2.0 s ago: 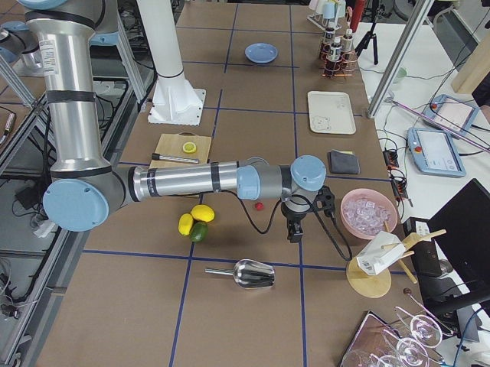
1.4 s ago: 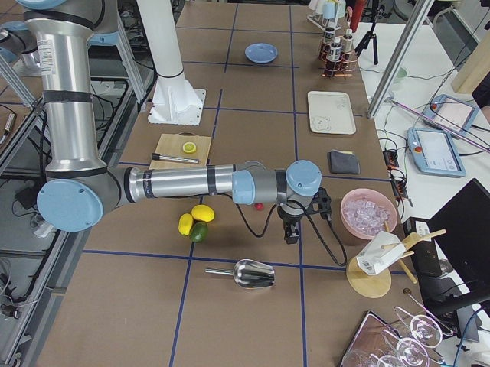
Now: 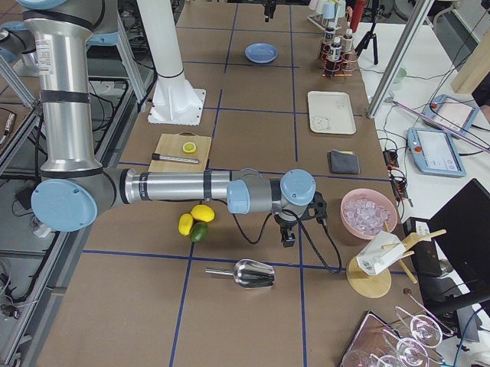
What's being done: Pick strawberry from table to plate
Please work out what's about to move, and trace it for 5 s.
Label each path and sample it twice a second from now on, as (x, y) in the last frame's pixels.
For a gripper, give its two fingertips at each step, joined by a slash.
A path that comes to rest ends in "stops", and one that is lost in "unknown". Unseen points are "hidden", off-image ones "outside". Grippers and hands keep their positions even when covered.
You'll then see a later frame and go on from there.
blue plate: (261, 53) (261, 53) (262, 53) (264, 56) (266, 58) (264, 75) (261, 91) (259, 106) stops
robot's left gripper: (270, 23)/(266, 26) (265, 39)/(262, 43) (263, 45)/(261, 49) (262, 49)/(261, 51) (267, 52)/(267, 52) (264, 72)/(264, 72) (257, 93)/(257, 94) (257, 97)/(257, 98) (257, 97)/(257, 98) (262, 85)/(263, 87) (263, 83)/(264, 85)
robot's right gripper: (279, 214)/(284, 240) (279, 211)/(283, 237) (279, 210)/(284, 236) (279, 209)/(284, 235) (279, 208)/(284, 234) (279, 207)/(285, 233) (279, 207)/(285, 232) (279, 207)/(286, 231) (277, 202)/(282, 226) (269, 192)/(271, 213) (263, 194)/(262, 213)

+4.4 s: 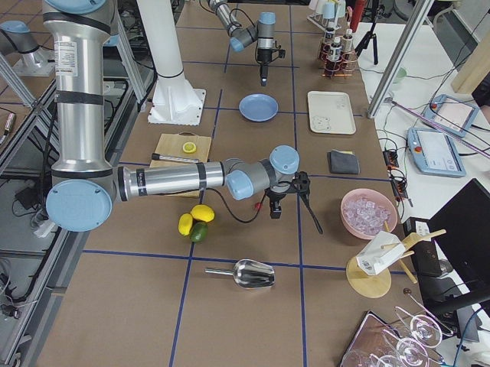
red strawberry: (259, 206) hidden hidden (261, 204) (260, 181) (259, 139) (258, 109) stops
robot's left gripper: (262, 87)/(263, 89) (263, 83)/(264, 85) (263, 83)/(264, 85) (263, 83)/(264, 85) (265, 78)/(265, 79) (272, 61)/(273, 61) (275, 39)/(274, 41) (275, 31)/(273, 33) stops
robot's right gripper: (270, 193)/(273, 215) (263, 193)/(263, 212) (260, 198)/(259, 216) (259, 204)/(259, 211) (264, 177)/(264, 184) (265, 129)/(264, 135) (259, 100)/(257, 105) (256, 100)/(254, 105) (257, 104)/(255, 109) (258, 107)/(257, 112) (258, 108)/(256, 114)

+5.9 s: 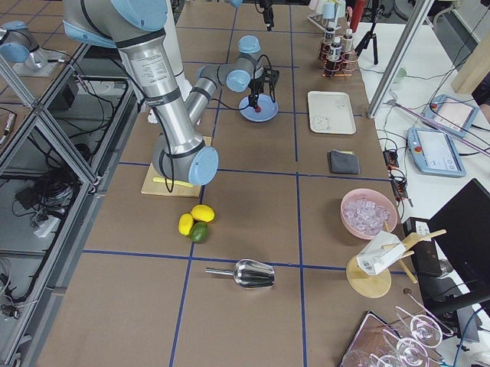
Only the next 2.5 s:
robot's left gripper: (272, 30)/(269, 33) (273, 17)/(267, 23) (268, 5)/(263, 10) (262, 3)/(259, 7) (259, 1)/(255, 6) outside
robot's right gripper: (261, 95)/(256, 110) (273, 127)/(271, 146) (269, 191)/(271, 215) (258, 209)/(262, 235) (258, 205)/(262, 231) (259, 205)/(263, 230)

